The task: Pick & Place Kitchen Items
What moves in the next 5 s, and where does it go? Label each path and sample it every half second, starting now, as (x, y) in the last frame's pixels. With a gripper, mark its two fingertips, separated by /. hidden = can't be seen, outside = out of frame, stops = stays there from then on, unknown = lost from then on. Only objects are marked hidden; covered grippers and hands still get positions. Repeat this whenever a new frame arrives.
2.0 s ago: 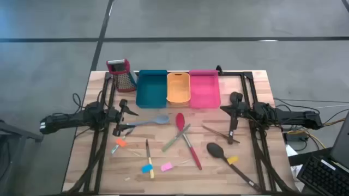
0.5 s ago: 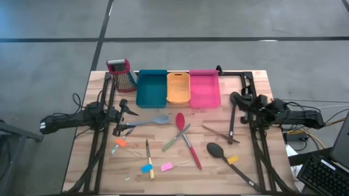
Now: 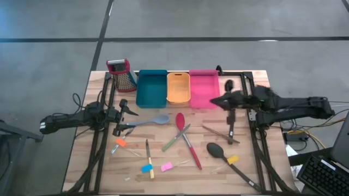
pink-handled knife: (221, 134) (221, 134) (221, 134) (221, 134) (221, 134) (221, 134) (221, 133) (221, 132) hidden (209, 87) (206, 84)
robot's right gripper: (208, 102)/(208, 102) (215, 116)/(215, 116) (221, 127)/(221, 124) (221, 134)/(223, 127) (221, 137)/(223, 130) (219, 136)/(220, 130) (220, 136)/(221, 130) (219, 133)/(220, 133) (217, 126)/(217, 125) (208, 95)/(208, 95) (202, 80)/(202, 80)

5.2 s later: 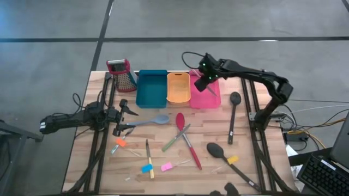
pink-handled knife: (204, 83) (203, 85) (203, 89) (203, 90) stops
robot's right gripper: (202, 81)/(202, 81) (201, 85)/(202, 85) (202, 90)/(202, 90) (202, 91)/(203, 90) (203, 86)/(207, 83) (211, 80)/(215, 76) (234, 83)/(238, 81) (240, 90)/(243, 88) (239, 101)/(242, 100) (235, 106)/(242, 103) (231, 108)/(239, 106)

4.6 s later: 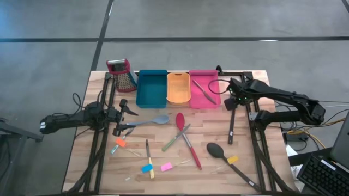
black slotted spoon: (233, 117) (233, 117) (233, 116) (236, 113) (237, 104) (234, 90) (224, 79) (213, 75) (209, 75) (206, 77) (202, 77)
robot's left gripper: (140, 116)/(137, 127) (140, 116)/(137, 127) (140, 116)/(137, 127) (140, 116)/(137, 127) (140, 116)/(137, 127) (140, 116)/(137, 127) (140, 116)/(137, 127) (140, 116)/(137, 127) (139, 116)/(137, 127) (139, 114)/(136, 125) (140, 106)/(139, 117)
robot's right gripper: (233, 105)/(241, 103) (229, 108)/(237, 106) (230, 109)/(235, 108) (233, 105)/(234, 105) (233, 96)/(234, 96) (230, 80)/(232, 80) (220, 70)/(221, 70) (204, 67)/(205, 66) (203, 69)/(205, 68) (202, 70)/(203, 69) (196, 72)/(197, 71)

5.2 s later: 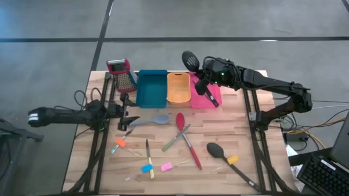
black slotted spoon: (200, 78) (197, 81) (191, 86) (185, 91) (181, 92) (177, 92) (176, 91) (171, 85) (165, 79) (160, 73) (158, 72)
robot's left gripper: (144, 107)/(143, 118) (163, 105)/(163, 115) (183, 99)/(183, 110) (186, 96)/(186, 107) (187, 96)/(186, 108) (188, 98)/(187, 108) (187, 103)/(187, 106) (169, 88)/(170, 91) (154, 72)/(156, 74) (154, 78)/(156, 80) (152, 80)/(154, 81)
robot's right gripper: (195, 74)/(196, 72) (192, 77)/(192, 76) (186, 84)/(187, 83) (181, 90)/(182, 88) (178, 92)/(178, 90) (174, 93)/(174, 91) (175, 94)/(175, 92) (184, 88)/(187, 81) (202, 81)/(207, 75) stops

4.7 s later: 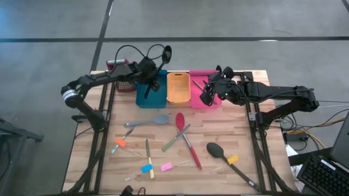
black slotted spoon: (158, 71) (158, 73) (157, 76) (156, 79) stops
robot's left gripper: (153, 79)/(155, 81) (152, 81)/(154, 83) (151, 85)/(153, 86) (151, 87)/(153, 88) (152, 89)/(154, 90) (151, 86)/(156, 90) (147, 81)/(153, 85) (148, 78)/(154, 84) (161, 98)/(164, 108) (160, 115)/(162, 125) (144, 130)/(144, 139)

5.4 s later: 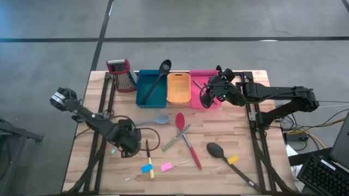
orange spatula with clear handle: (128, 148) (128, 148) (128, 148) (128, 149) hidden hidden hidden (143, 120) (167, 90) (171, 87) (175, 88)
robot's left gripper: (131, 135)/(131, 144) (125, 137)/(126, 145) (124, 141)/(124, 150) (124, 143)/(124, 150) (124, 144)/(124, 146) (125, 142)/(125, 143) (129, 136)/(129, 137) (148, 110)/(148, 110) (169, 90)/(169, 91) (173, 84)/(173, 84) (176, 84)/(175, 84)
robot's right gripper: (205, 84)/(209, 78) (205, 84)/(210, 79) (205, 84)/(210, 79) (206, 85)/(210, 80) (206, 85)/(210, 81) (207, 84)/(209, 82) (207, 83)/(209, 82) (209, 82)/(211, 80) (215, 83)/(218, 80) (220, 81)/(224, 78) (221, 80)/(223, 79)

